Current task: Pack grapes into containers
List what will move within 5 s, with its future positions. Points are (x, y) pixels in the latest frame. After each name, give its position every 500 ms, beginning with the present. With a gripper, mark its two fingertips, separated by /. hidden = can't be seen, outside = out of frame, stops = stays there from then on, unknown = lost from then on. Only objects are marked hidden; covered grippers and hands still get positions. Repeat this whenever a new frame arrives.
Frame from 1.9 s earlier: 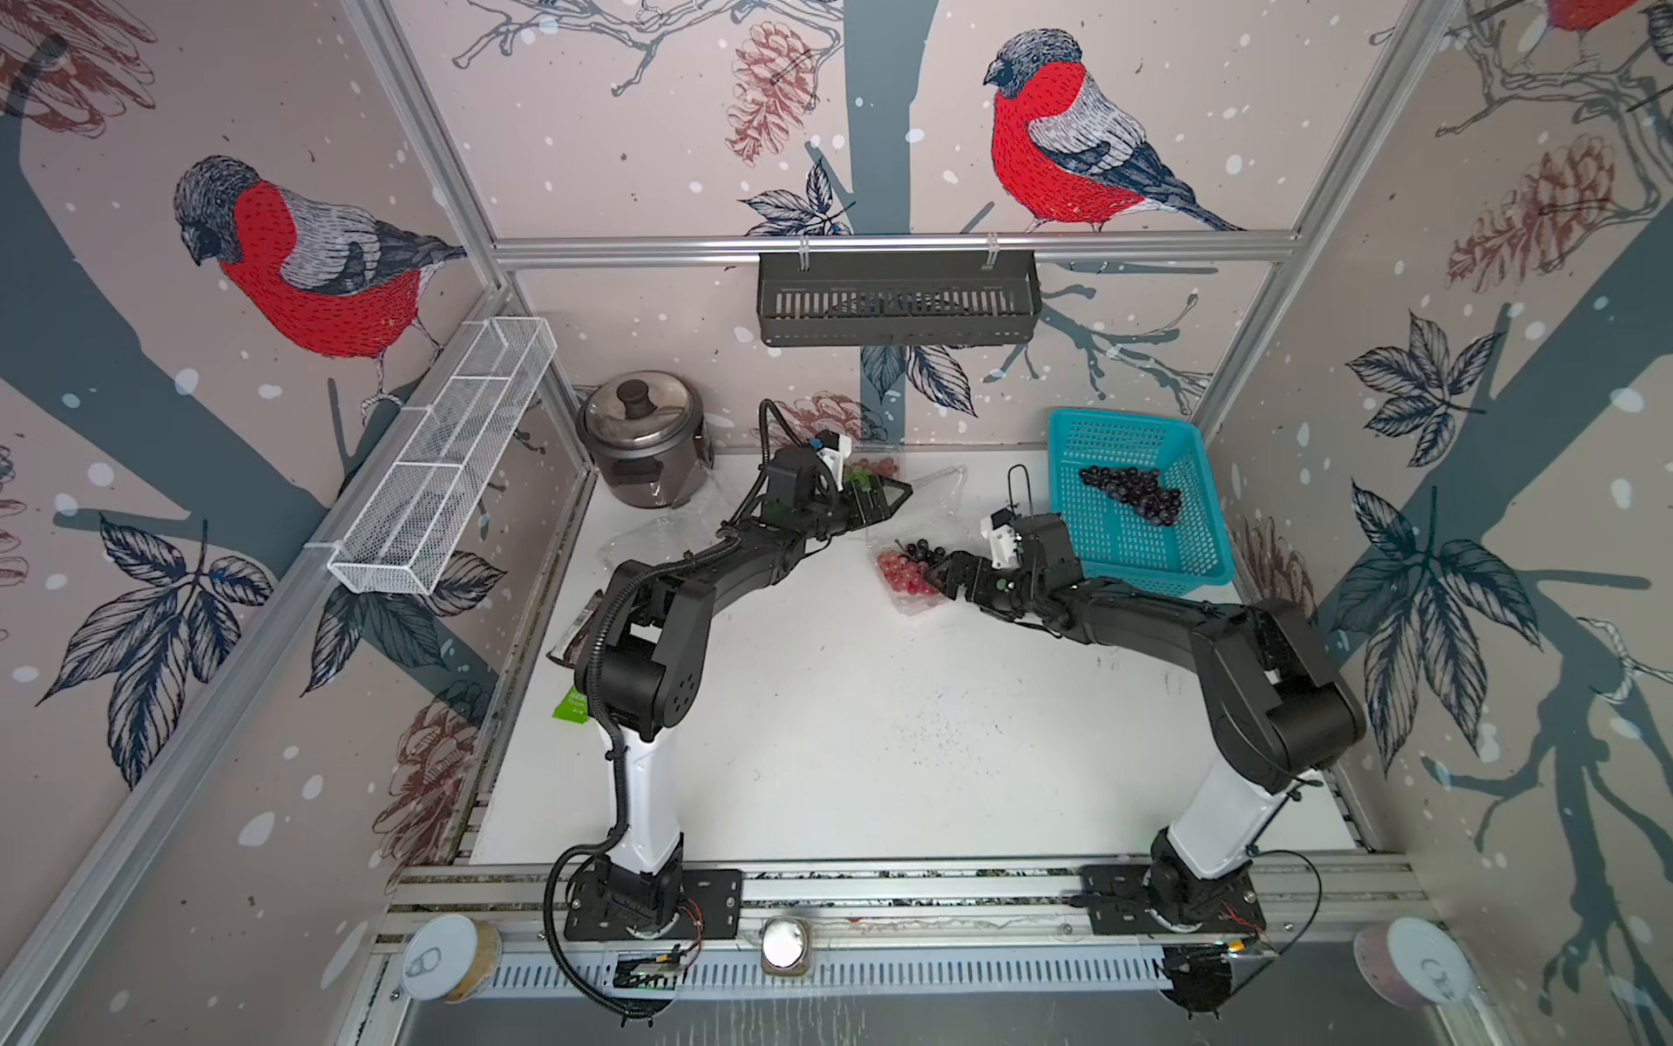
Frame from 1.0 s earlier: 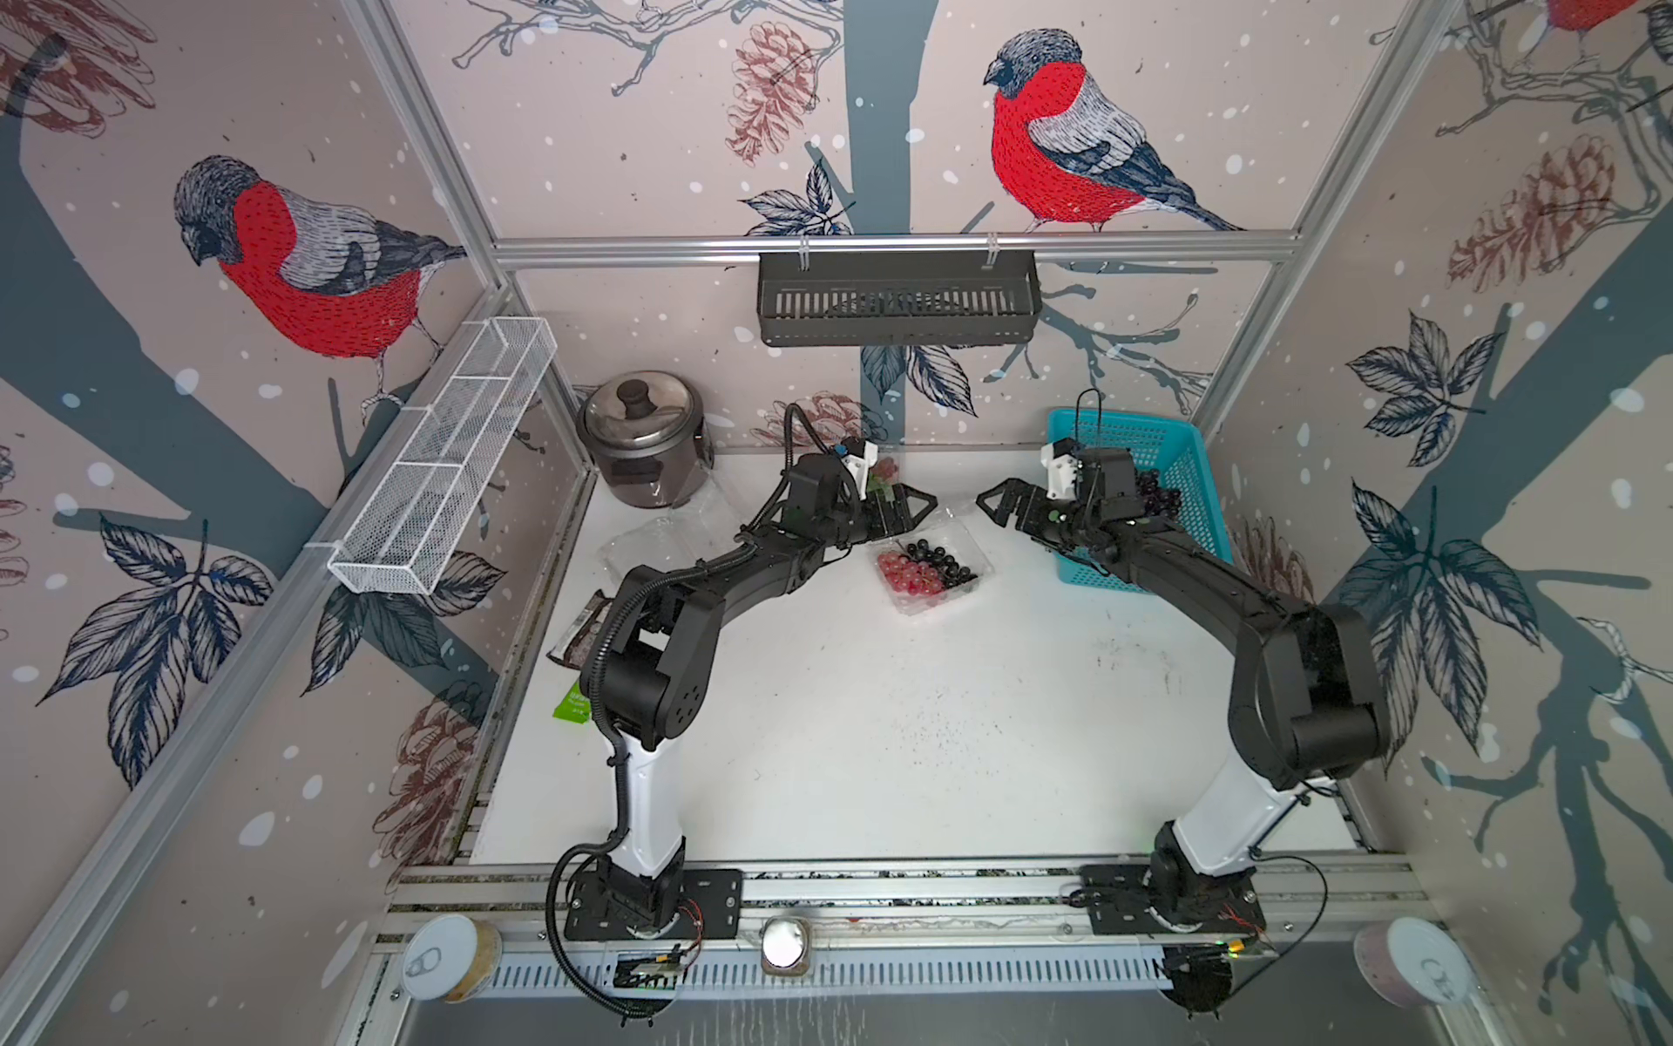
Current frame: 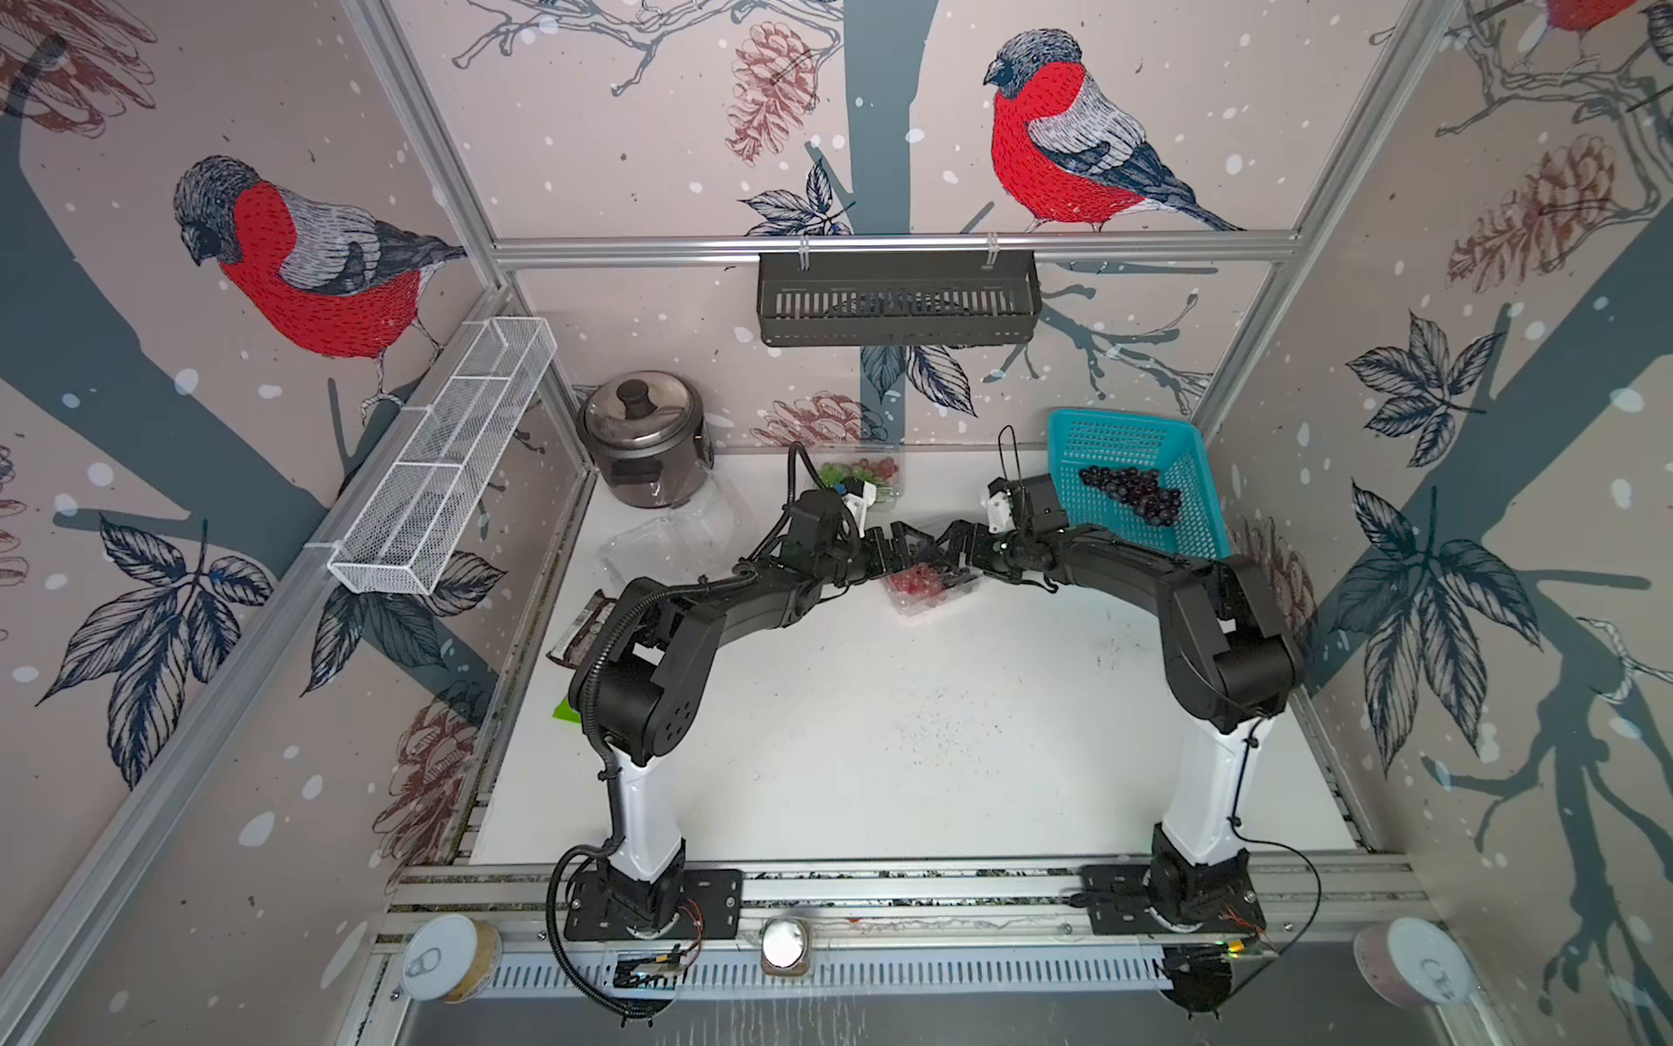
clear clamshell with red and dark grapes: (925, 567) (906, 579) (890, 588) stops
robot's right gripper: (933, 549)/(975, 563) (903, 565)/(939, 580) (909, 558)/(943, 578) (945, 589)/(968, 607) (952, 591)/(962, 605) (944, 592)/(949, 602) stops

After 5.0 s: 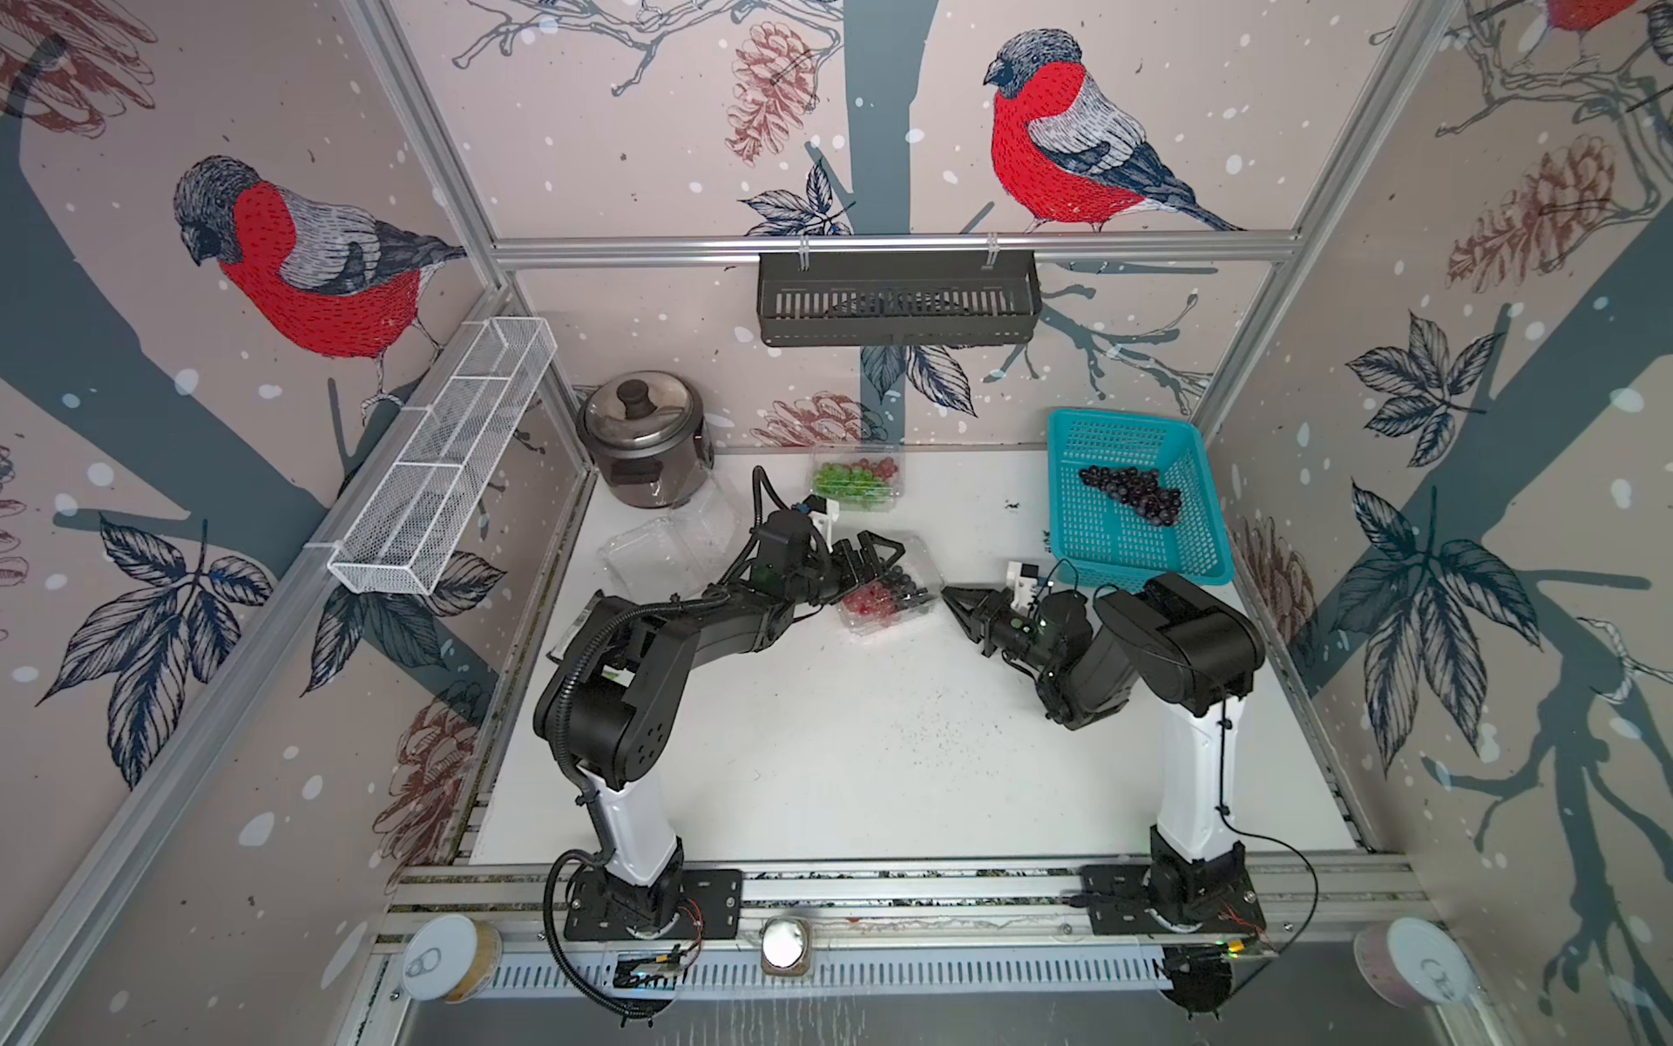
robot's left gripper: (868, 571)/(902, 550) (867, 571)/(901, 550) (866, 566)/(900, 544) (834, 555)/(871, 531) (817, 585)/(854, 553) (831, 582)/(862, 547) (852, 552)/(884, 518) (837, 567)/(876, 538) (818, 606)/(857, 580) (831, 611)/(857, 586) (842, 602)/(854, 589)
robot's right gripper: (944, 592)/(944, 597) (946, 594)/(946, 598) (948, 585)/(951, 598) (953, 553)/(981, 581) (924, 549)/(974, 558) (911, 571)/(959, 573) (914, 575)/(961, 578) (928, 579)/(976, 586) (944, 575)/(996, 582) (924, 585)/(973, 589) (932, 584)/(979, 592)

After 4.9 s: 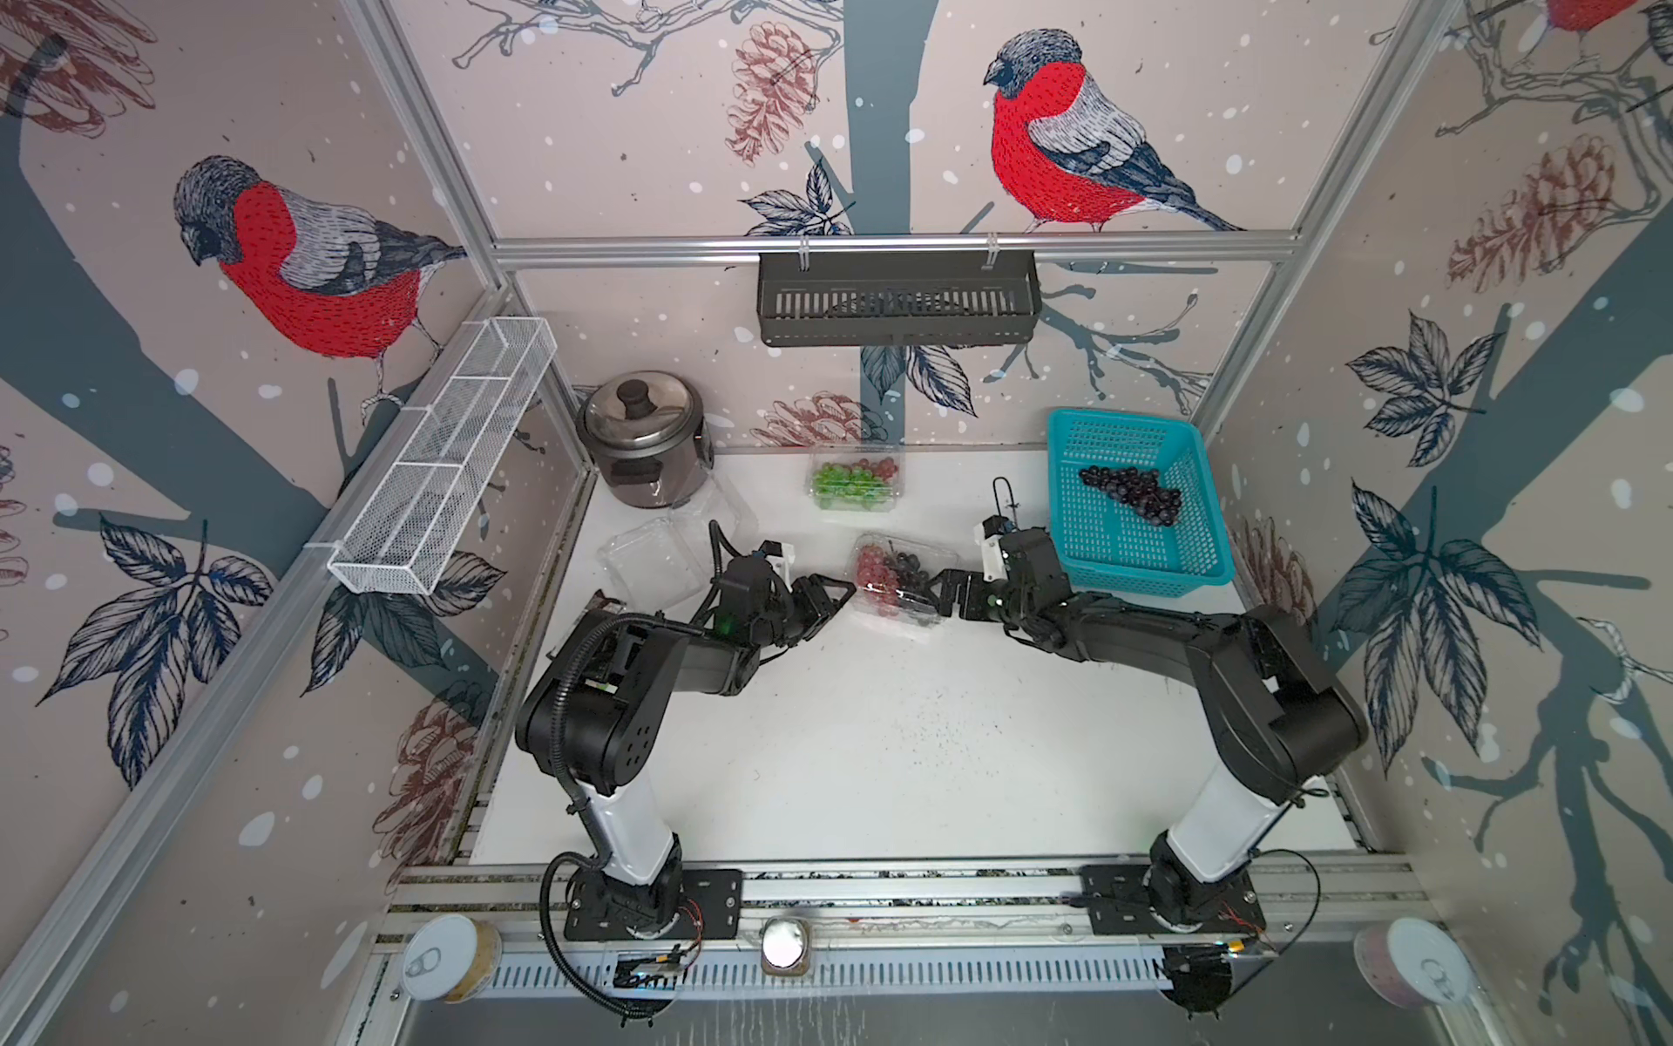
clear clamshell with red and dark grapes: (904, 581) (904, 581) (904, 581) (904, 581) (904, 581) (910, 581) (909, 581) (908, 583) (890, 581) (872, 570) (855, 556)
robot's left gripper: (840, 603)/(854, 588) (845, 594)/(850, 589) (844, 595)/(849, 589) (841, 592)/(846, 586) (847, 590)/(849, 586) (853, 590)/(855, 588) (845, 590)/(857, 578) (838, 565)/(874, 539) (852, 569)/(886, 543) (824, 553)/(857, 524) (813, 543)/(845, 512)
robot's right gripper: (927, 587)/(975, 592) (933, 581)/(979, 588) (932, 581)/(977, 589) (931, 581)/(977, 589) (926, 582)/(971, 589) (922, 583)/(968, 589) (923, 583)/(969, 590) (926, 580)/(972, 588) (898, 578)/(942, 586) (868, 554)/(912, 564) (854, 532)/(896, 545)

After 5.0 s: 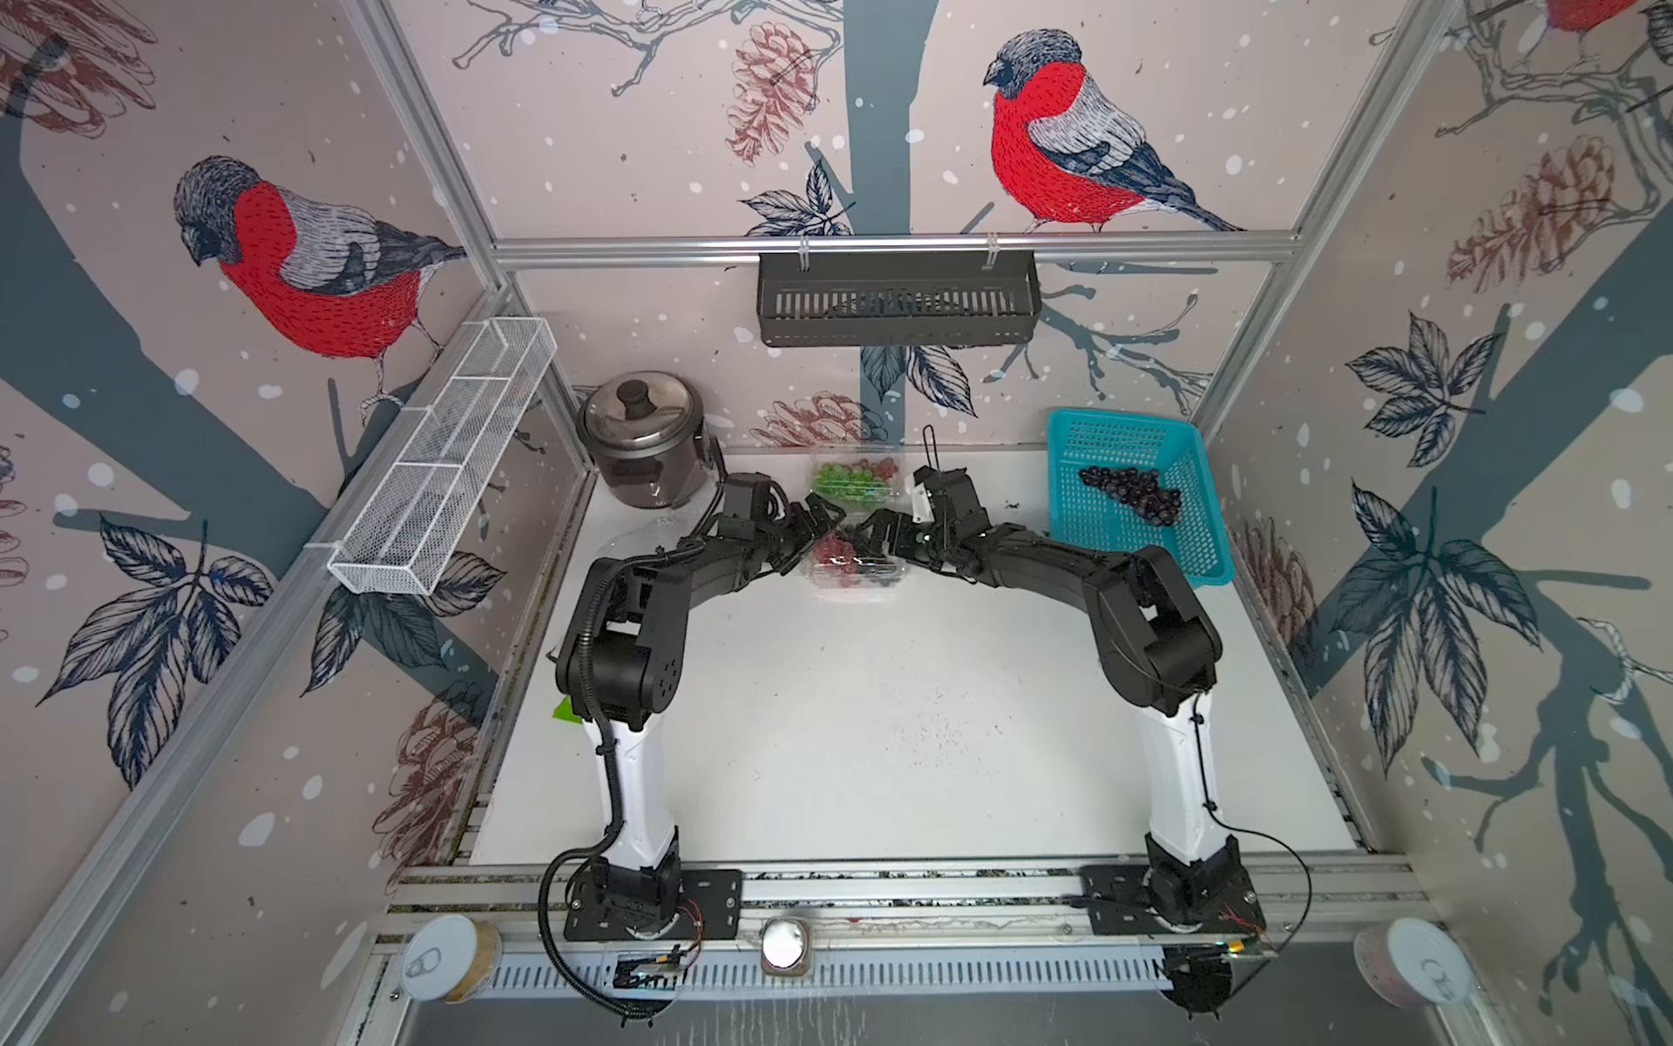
empty clear clamshell: (672, 541) (672, 541) (672, 541) (672, 541) (672, 541) (672, 541) (672, 541) (678, 546) (689, 546) (701, 541) (713, 536)
robot's left gripper: (813, 545)/(845, 513) (813, 529)/(845, 497) (810, 522)/(842, 490) (813, 523)/(844, 490) (811, 524)/(843, 491) (805, 524)/(839, 492) (793, 519)/(832, 489) (718, 499)/(761, 472) (717, 504)/(732, 493) (723, 515)/(725, 514) (753, 530)/(755, 528)
robot's right gripper: (854, 533)/(897, 546) (852, 521)/(893, 537) (852, 510)/(892, 528) (857, 508)/(896, 526) (860, 507)/(899, 526) (880, 496)/(917, 517) (892, 494)/(930, 513) (885, 548)/(934, 549) (904, 569)/(954, 569) (916, 569)/(965, 571) (928, 562)/(974, 568)

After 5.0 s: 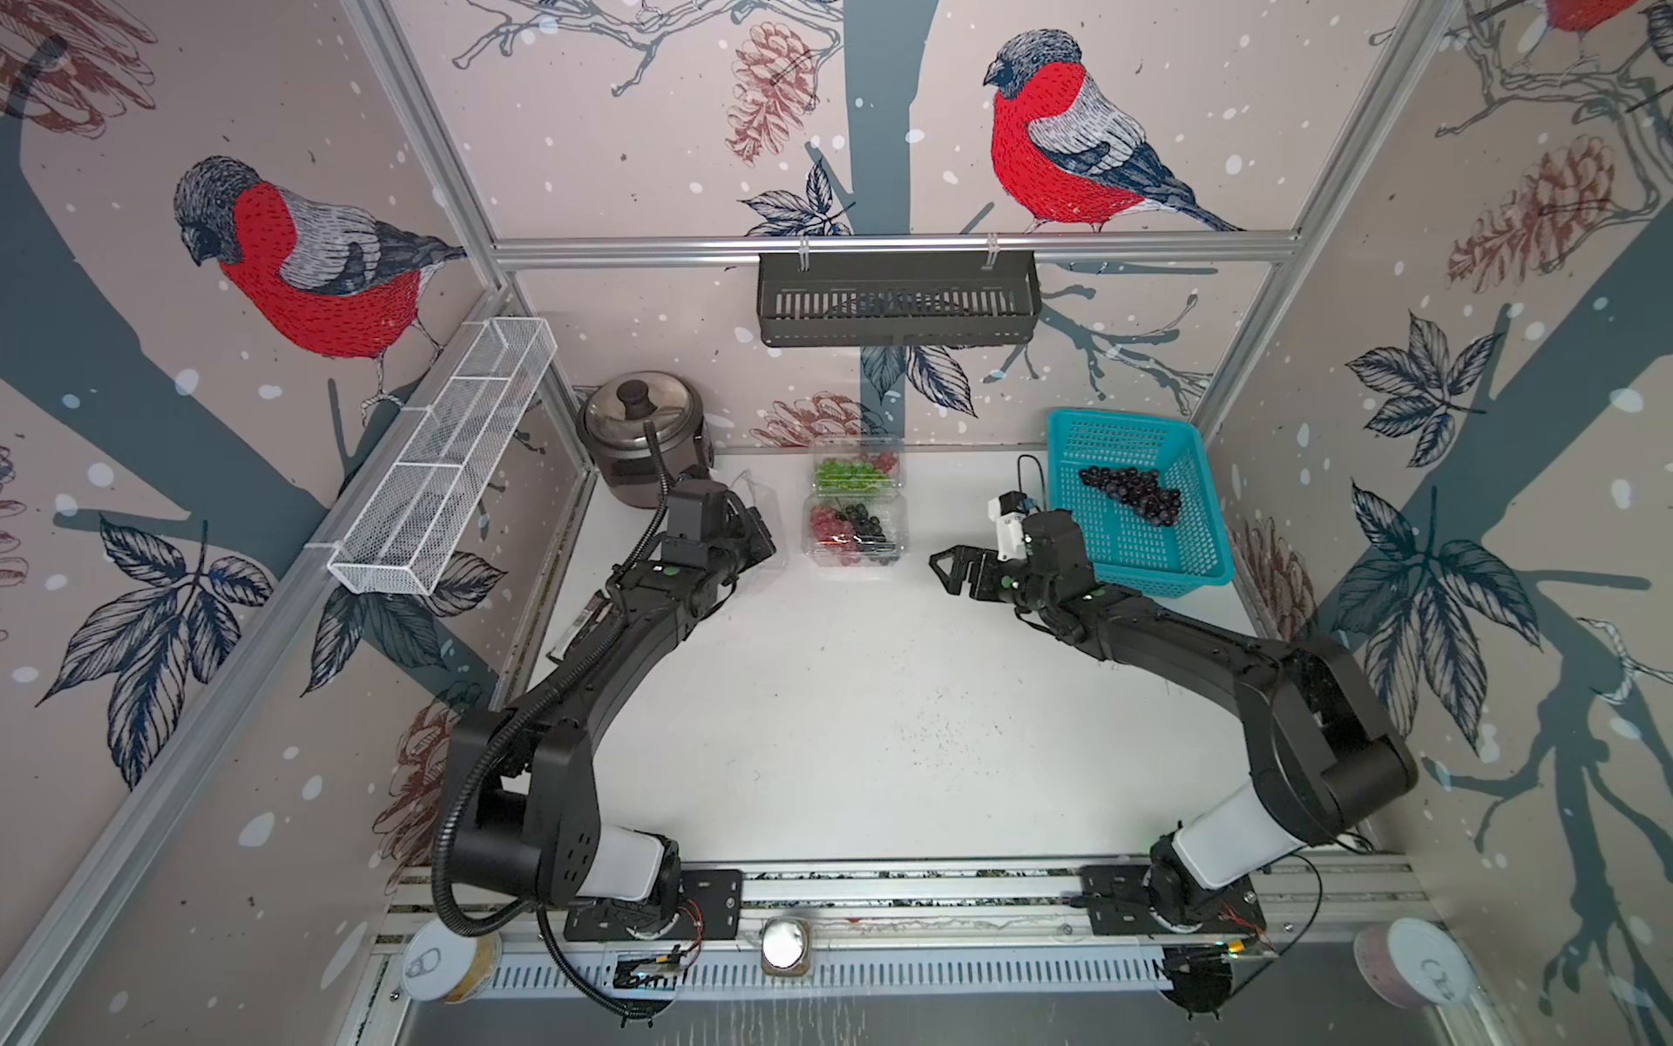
empty clear clamshell: (714, 536) (838, 579) (916, 619) (918, 628) (910, 628) (901, 628) (895, 630) (897, 643) (897, 656) (886, 661) (875, 659)
robot's left gripper: (761, 530)/(763, 529) (883, 584)/(886, 584) (959, 632)/(966, 633) (933, 598)/(984, 603) (807, 639)/(851, 616) (798, 664)/(832, 633) (803, 673)/(836, 641) (803, 675)/(837, 643) (806, 676)/(839, 644) (803, 684)/(831, 647) (799, 675)/(825, 638)
robot's right gripper: (932, 560)/(979, 566) (1019, 563)/(1063, 582) (1041, 577)/(1085, 602) (1006, 527)/(1061, 540) (891, 523)/(944, 497) (912, 584)/(945, 551) (940, 597)/(968, 573) (964, 636)/(992, 619) (960, 649)/(984, 637) (949, 659)/(973, 650) (931, 651)/(953, 644)

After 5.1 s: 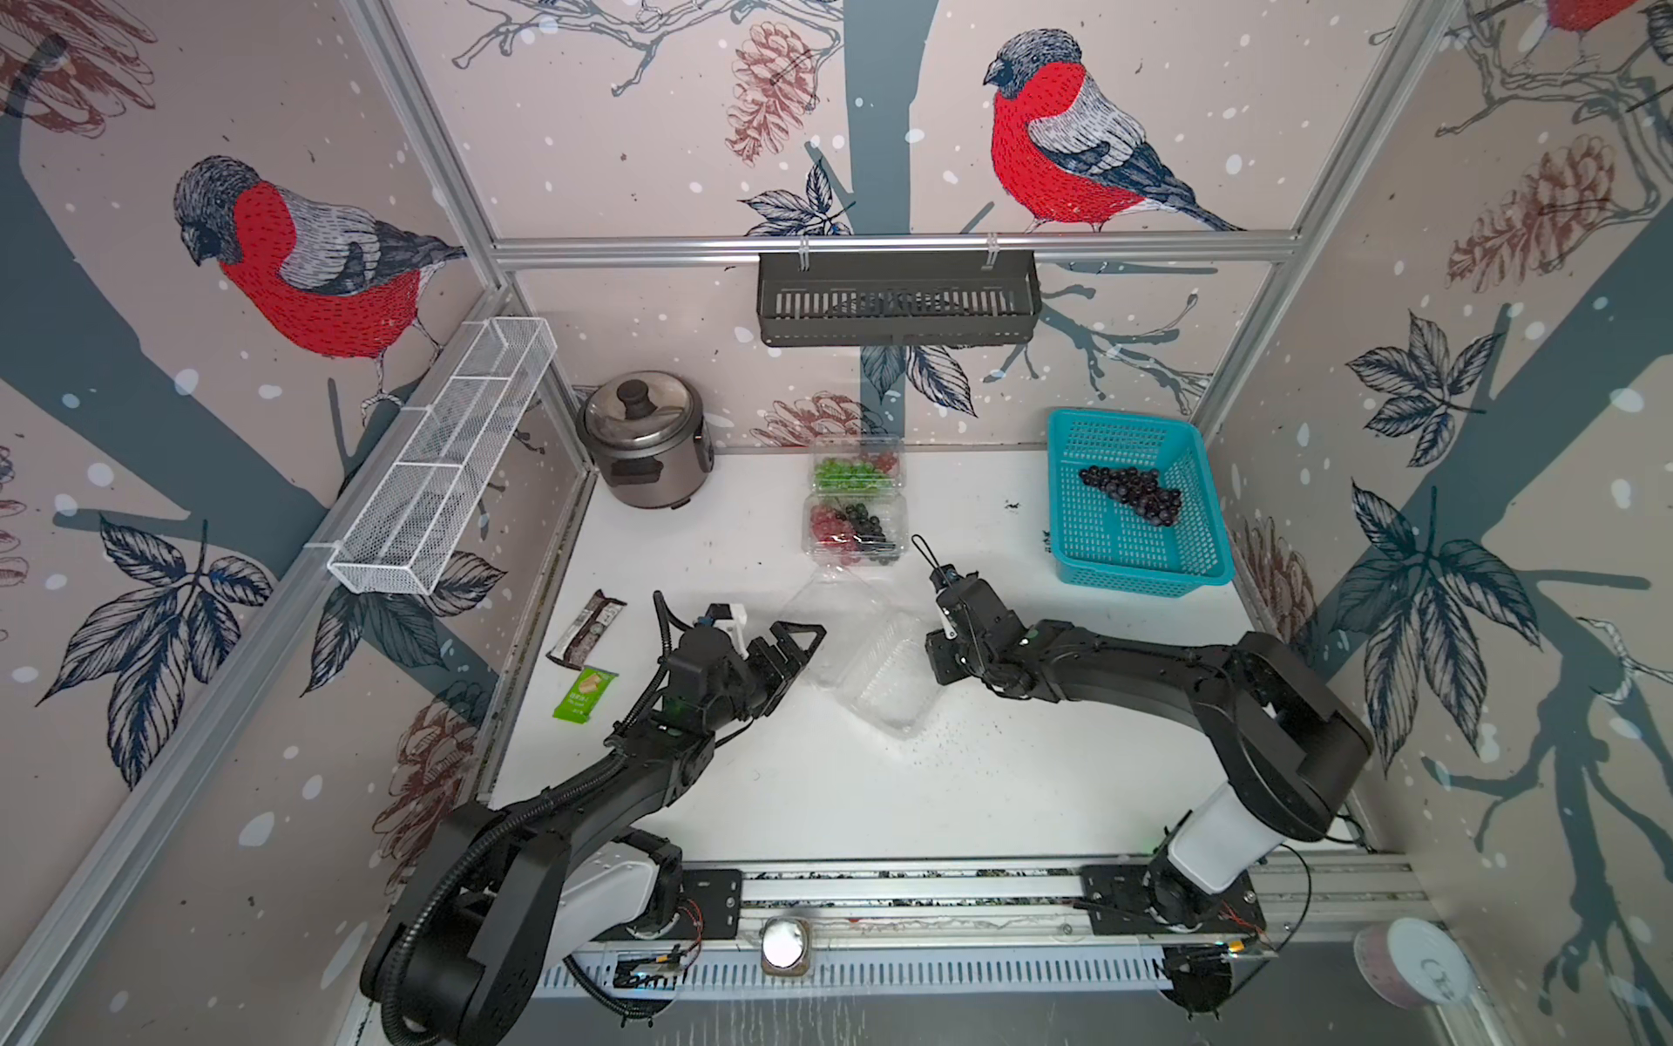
empty clear clamshell: (873, 659) (868, 652) (868, 653) (874, 665) (871, 654) (875, 655) (870, 652) (866, 653) (865, 630) (865, 600) (870, 591)
robot's left gripper: (797, 668)/(823, 631) (789, 644)/(817, 610) (787, 644)/(818, 610) (788, 651)/(820, 617) (788, 652)/(821, 619) (785, 663)/(819, 629) (787, 677)/(815, 639) (789, 675)/(816, 636) (793, 645)/(818, 608) (787, 600)/(815, 565) (807, 617)/(834, 581)
robot's right gripper: (927, 648)/(950, 641) (907, 625)/(929, 617) (916, 648)/(938, 640) (917, 665)/(948, 653) (913, 642)/(943, 628) (927, 652)/(941, 645) (923, 642)/(929, 638) (918, 634)/(922, 632) (910, 608)/(913, 607) (928, 570)/(933, 569) (917, 604)/(925, 604)

